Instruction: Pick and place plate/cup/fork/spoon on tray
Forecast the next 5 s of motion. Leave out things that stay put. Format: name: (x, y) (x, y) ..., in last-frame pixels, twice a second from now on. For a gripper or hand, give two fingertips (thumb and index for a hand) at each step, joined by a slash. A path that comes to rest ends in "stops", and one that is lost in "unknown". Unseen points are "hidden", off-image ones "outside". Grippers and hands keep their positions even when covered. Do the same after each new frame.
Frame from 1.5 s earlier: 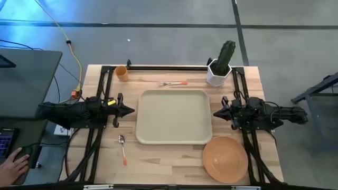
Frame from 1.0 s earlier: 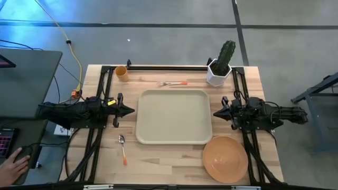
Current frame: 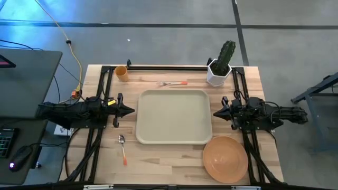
robot's left gripper: (135, 110)/(135, 111) (135, 110)/(135, 111) (134, 103)/(134, 103) (118, 78)/(118, 78) (130, 89)/(130, 89) (147, 95)/(147, 95) (165, 97)/(167, 101) (179, 100)/(182, 106) (181, 123)/(185, 129) (200, 140)/(204, 144) (203, 153)/(208, 158)
robot's right gripper: (214, 115)/(214, 115) (214, 115)/(214, 115) (214, 115)/(214, 115) (214, 115)/(214, 115) (213, 107)/(213, 107) (215, 96)/(215, 96) (216, 95)/(216, 95) (210, 106)/(210, 104) (204, 105)/(206, 103) (221, 114)/(223, 111) (226, 118)/(228, 115)

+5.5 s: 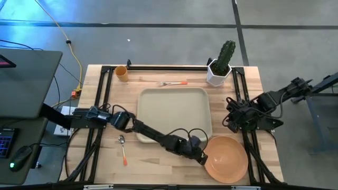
orange plate: (226, 159) (227, 159) (227, 160) (228, 163) (207, 144) (187, 125) (176, 115) (173, 113) stops
robot's left gripper: (200, 153)/(205, 156) (201, 152)/(205, 154) (204, 153)/(207, 154) (204, 154)/(204, 154) (201, 148)/(201, 148) (173, 110)/(173, 110) (160, 98)/(160, 98) (156, 94)/(158, 96) (132, 63)/(136, 65) (117, 61)/(122, 61) (122, 60)/(125, 62)
robot's right gripper: (227, 121)/(228, 117) (226, 120)/(228, 117) (226, 120)/(228, 116) (227, 121)/(228, 118) (226, 120)/(228, 116) (221, 111)/(223, 108) (218, 96)/(221, 94) (212, 90)/(216, 89) (210, 90)/(214, 90) stops

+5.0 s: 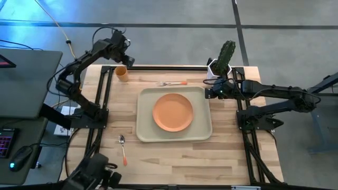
orange cup: (121, 73) (122, 73) (123, 72) (125, 71) (141, 82) (150, 93) (151, 97) stops
robot's left gripper: (122, 60)/(125, 62) (117, 66)/(120, 69) (119, 67)/(120, 68) (121, 66)/(121, 66) (136, 73)/(136, 73) (147, 90)/(147, 90) (147, 91)/(148, 92) (142, 75)/(146, 78) (152, 63)/(154, 65) (149, 57)/(152, 60) (147, 73)/(149, 75)
robot's right gripper: (208, 92)/(212, 92) (209, 92)/(213, 91) (208, 93)/(212, 93) (208, 94)/(212, 93) (208, 93)/(212, 92) (208, 95)/(211, 94) (204, 96)/(208, 94) (203, 96)/(206, 94) (196, 91)/(199, 89) (184, 92)/(187, 90) (179, 84)/(182, 81)

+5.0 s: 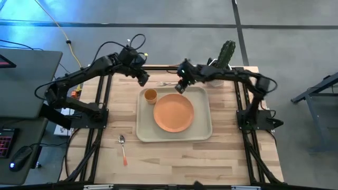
fork with orange handle: (173, 83) (173, 83) (173, 83) (174, 83) (175, 82) (176, 81) (177, 80) (176, 80) (177, 80) stops
hand on the right: outside (189, 188)/(191, 180) (189, 186)/(191, 178) (190, 185)/(192, 177) outside outside outside (198, 188)/(202, 183) (195, 188)/(199, 182) stops
robot's left gripper: (147, 73)/(149, 75) (137, 69)/(139, 71) (136, 68)/(138, 71) (135, 67)/(137, 69) (135, 66)/(137, 68) (137, 66)/(139, 69) stops
robot's right gripper: (179, 84)/(182, 81) (178, 85)/(178, 82) (180, 86)/(179, 83) (182, 84)/(182, 84) (177, 83)/(177, 81) (182, 83)/(182, 83) (183, 78)/(183, 78) (179, 75)/(179, 75) (180, 83)/(181, 81) stops

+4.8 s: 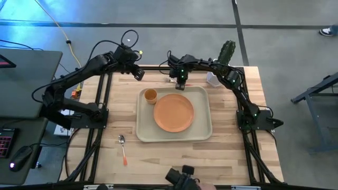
fork with orange handle: (179, 82) (181, 78) (184, 74) (189, 82) (196, 94) (202, 103) (204, 107) stops
robot's left gripper: (138, 66)/(141, 68) (138, 69)/(141, 71) (138, 68)/(140, 70) (137, 71)/(140, 73) (145, 71)/(147, 73) (145, 78)/(147, 80) (138, 82)/(141, 84) (134, 87)/(137, 89) (133, 93)/(136, 95) (128, 128)/(130, 130) (120, 134)/(122, 137)
robot's right gripper: (182, 85)/(182, 85) (184, 80)/(184, 80) (185, 75)/(185, 75) (187, 80)/(187, 80) (198, 96)/(198, 96) (203, 106)/(203, 106) (203, 109)/(203, 109) (201, 110)/(203, 111) (199, 108)/(202, 108) (197, 114)/(200, 112) (197, 115)/(200, 113)

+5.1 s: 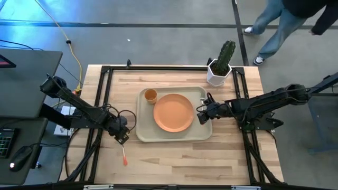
spoon with orange handle: (123, 150) (129, 153) (136, 157) (160, 134) (183, 124) (188, 120) (189, 116) (190, 113) (192, 111) (193, 110) (201, 113)
robot's left gripper: (119, 135)/(122, 138) (126, 140)/(126, 140) (136, 145)/(136, 145) (158, 119)/(158, 119) (182, 109)/(182, 109) (187, 105)/(187, 105) (187, 101)/(187, 101) (187, 100)/(187, 100) (189, 99)/(189, 99) (189, 98)/(190, 99) (185, 98)/(187, 100)
robot's right gripper: (197, 115)/(200, 113) (197, 116)/(200, 114) (192, 118)/(194, 116) (188, 118)/(188, 117) (186, 111)/(187, 110) (189, 111)/(190, 109) (191, 104)/(192, 103) (189, 102)/(190, 101) (189, 101)/(190, 100) (191, 100)/(191, 100) (201, 106)/(201, 106)

